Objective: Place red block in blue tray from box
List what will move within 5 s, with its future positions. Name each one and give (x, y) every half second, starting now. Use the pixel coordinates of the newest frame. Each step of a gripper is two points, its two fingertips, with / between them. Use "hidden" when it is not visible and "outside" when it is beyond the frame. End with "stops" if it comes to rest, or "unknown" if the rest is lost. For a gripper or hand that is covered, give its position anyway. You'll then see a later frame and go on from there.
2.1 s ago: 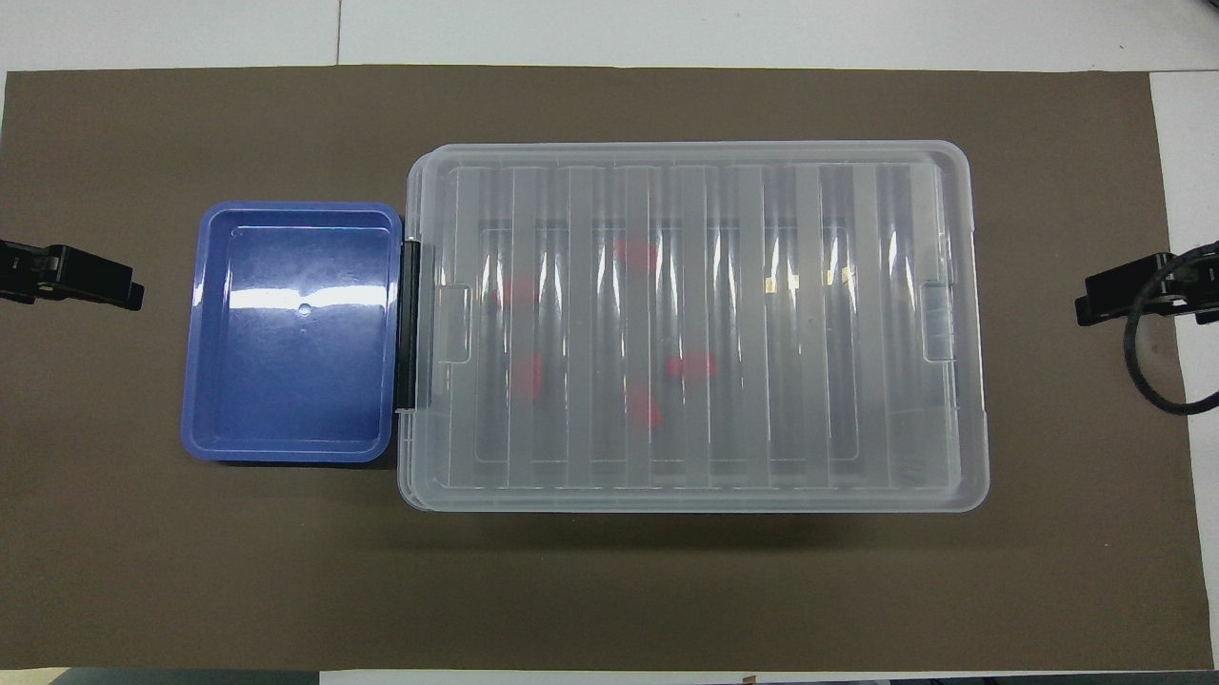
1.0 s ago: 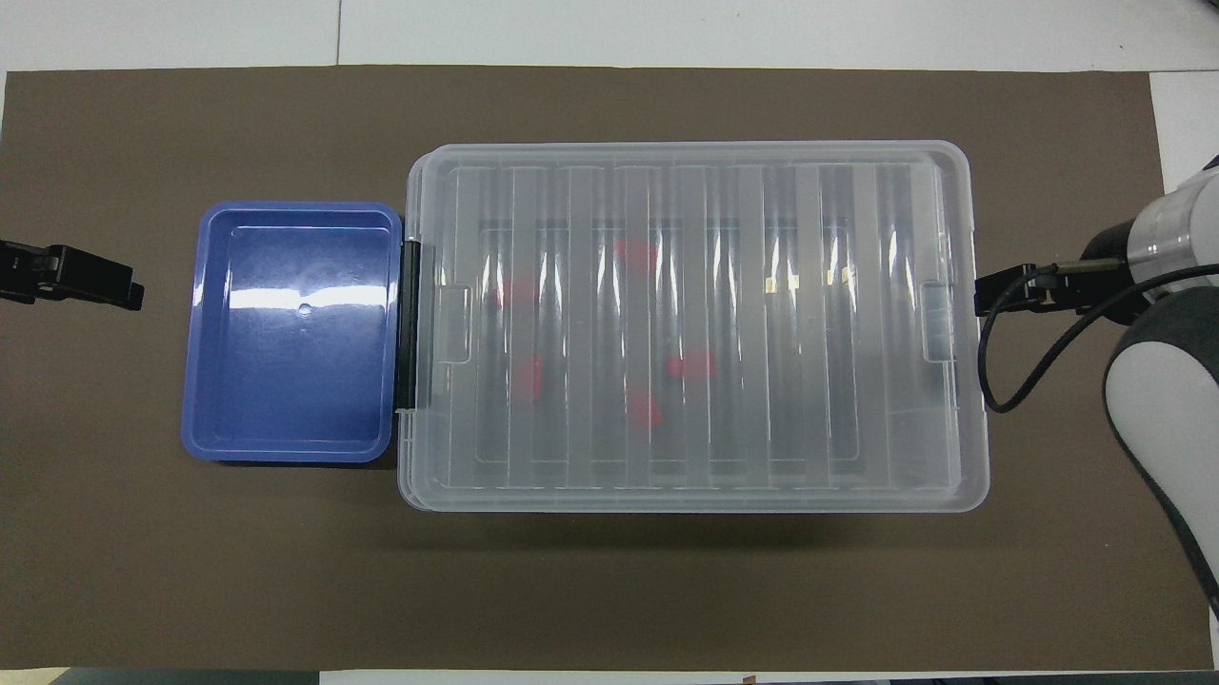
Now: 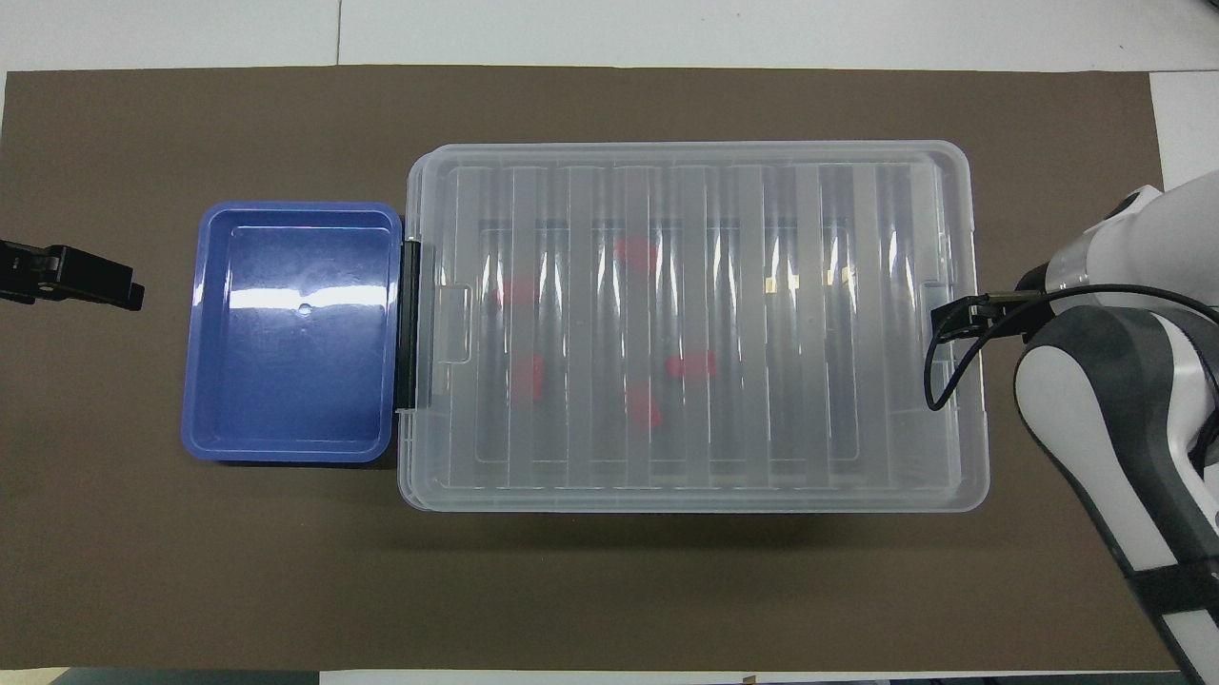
clear plastic box lid: (693, 325) (736, 327) (773, 327) (836, 328) (867, 330) (882, 331) stops
red block: (528, 377) (528, 377) (528, 377) (528, 377) (528, 377) (528, 377) (528, 377) hidden (533, 379) (518, 375) (414, 383)
robot's left gripper: (122, 293)/(21, 288) (123, 294)/(22, 289) (150, 295)/(50, 287) (345, 309)/(249, 309) (478, 339)/(390, 341) (543, 345)/(466, 351) (548, 357)/(477, 360) (556, 371)/(491, 372) (539, 365)/(514, 368) (530, 363)/(504, 366) (429, 373)/(397, 378)
robot's right gripper: (1024, 331)/(944, 332) (1075, 343)/(996, 340) (1119, 340)/(1039, 339) (1181, 338)/(1099, 343) (1214, 341)/(1132, 350) outside/(1140, 353) outside/(1140, 339) (1186, 303)/(1088, 312) (1211, 339)/(1102, 347) (1209, 339)/(1101, 346) outside/(1129, 339)

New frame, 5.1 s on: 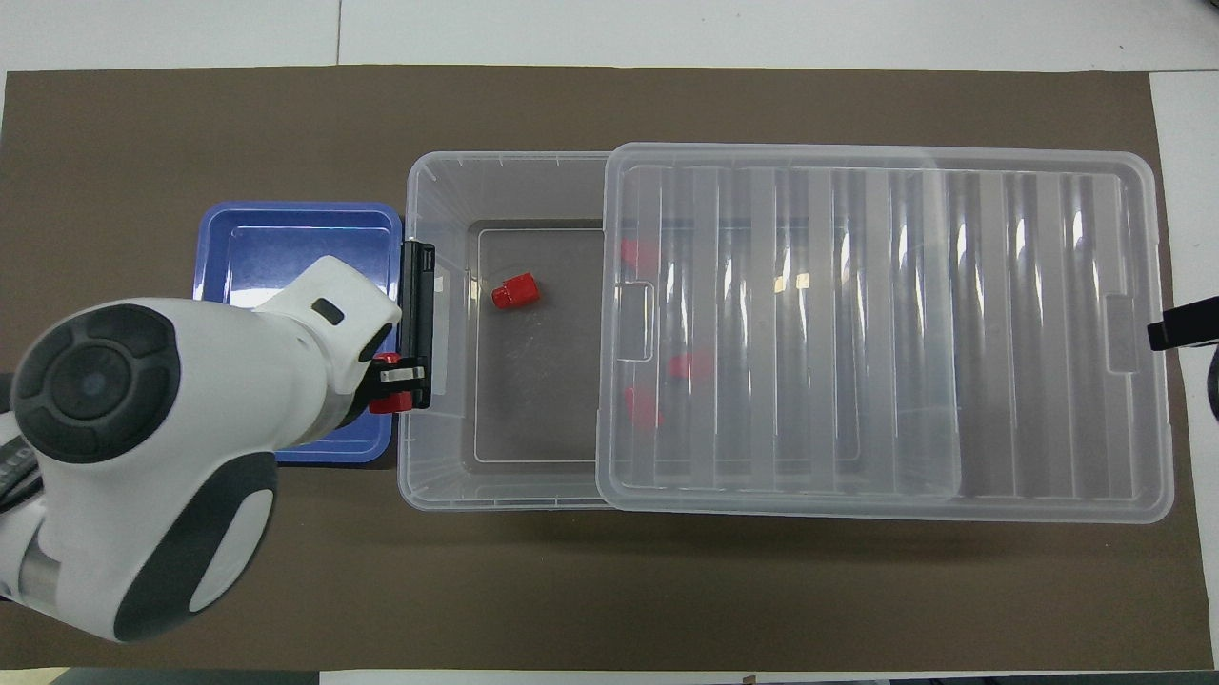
clear plastic box lid: (882, 331) (882, 331) (882, 331) (882, 331) (851, 328) (796, 324) (744, 323) (709, 323) (696, 323) stops
red block: (390, 384) (238, 350) (260, 327) (291, 322) (300, 322) stops
robot's left gripper: (399, 372)/(367, 377) (228, 341)/(196, 340) (265, 315)/(238, 312) (303, 314)/(278, 311) (313, 307)/(257, 304) (258, 277)/(175, 273) (182, 276)/(81, 272) (134, 283)/(31, 285) (119, 288)/(14, 292) (116, 298)/(11, 302) (119, 298)/(14, 302)
robot's right gripper: outside/(1160, 334) outside outside (1174, 332)/(1174, 332) (1134, 325)/(1133, 325) (1081, 318)/(1080, 318) (1016, 314)/(1016, 314) (985, 315)/(985, 315) (984, 316)/(983, 316) (1050, 312)/(993, 315) (1195, 309)/(1090, 308)

